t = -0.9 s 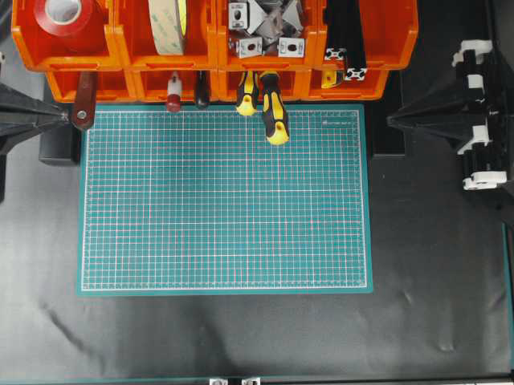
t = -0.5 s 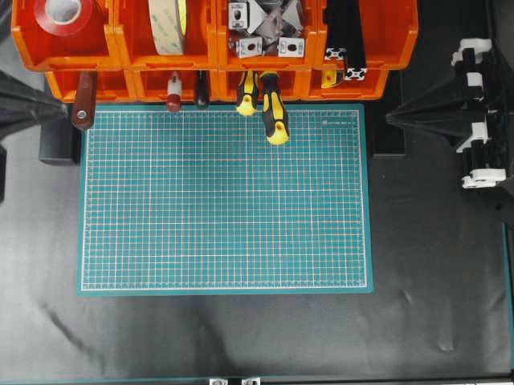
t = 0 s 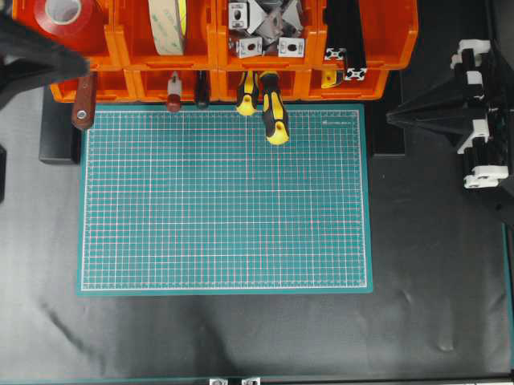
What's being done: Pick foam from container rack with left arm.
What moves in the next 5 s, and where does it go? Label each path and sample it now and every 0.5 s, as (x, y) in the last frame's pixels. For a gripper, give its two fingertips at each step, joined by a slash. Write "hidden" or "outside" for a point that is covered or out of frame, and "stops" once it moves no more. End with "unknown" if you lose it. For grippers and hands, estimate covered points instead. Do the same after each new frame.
foam tape roll: (167, 16) (167, 16) (167, 16) (167, 16) (167, 16) (168, 17) (175, 19) (187, 74) (195, 128) (203, 160) (210, 191)
robot's left gripper: (102, 70)/(102, 74) (133, 28)/(136, 31) (135, 16)/(162, 13) (151, 15)/(189, 10) (170, 15)/(211, 11) (179, 14)/(199, 12) outside (180, 75)/(183, 94) (219, 205)/(216, 232) (205, 240)/(198, 263) (201, 232)/(195, 254)
robot's right gripper: (414, 118)/(413, 109) (416, 128)/(414, 119) (417, 132)/(415, 122) (417, 135)/(416, 126) (418, 140)/(416, 131) (418, 140)/(416, 131) (418, 140)/(416, 131) (418, 140)/(417, 131) (420, 139)/(418, 130) stops

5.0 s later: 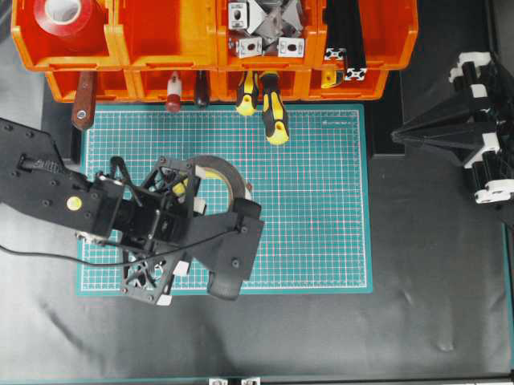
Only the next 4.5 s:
foam tape roll: (210, 193) (217, 222) (228, 237) stops
robot's left gripper: (202, 231)/(196, 253) (200, 209)/(191, 248) (180, 185)/(169, 245) (181, 194)/(168, 256) (154, 198)/(133, 264) (82, 172)/(57, 244) (44, 123)/(25, 196) (42, 117)/(24, 189) (42, 118)/(24, 189) (49, 124)/(31, 193)
robot's right gripper: (423, 137)/(420, 128) (423, 137)/(421, 128) (422, 137)/(420, 128) (423, 137)/(421, 128) (433, 140)/(431, 131) (437, 145)/(434, 135) (440, 145)/(437, 135) (444, 143)/(441, 133) (443, 144)/(441, 134) (440, 146)/(437, 136)

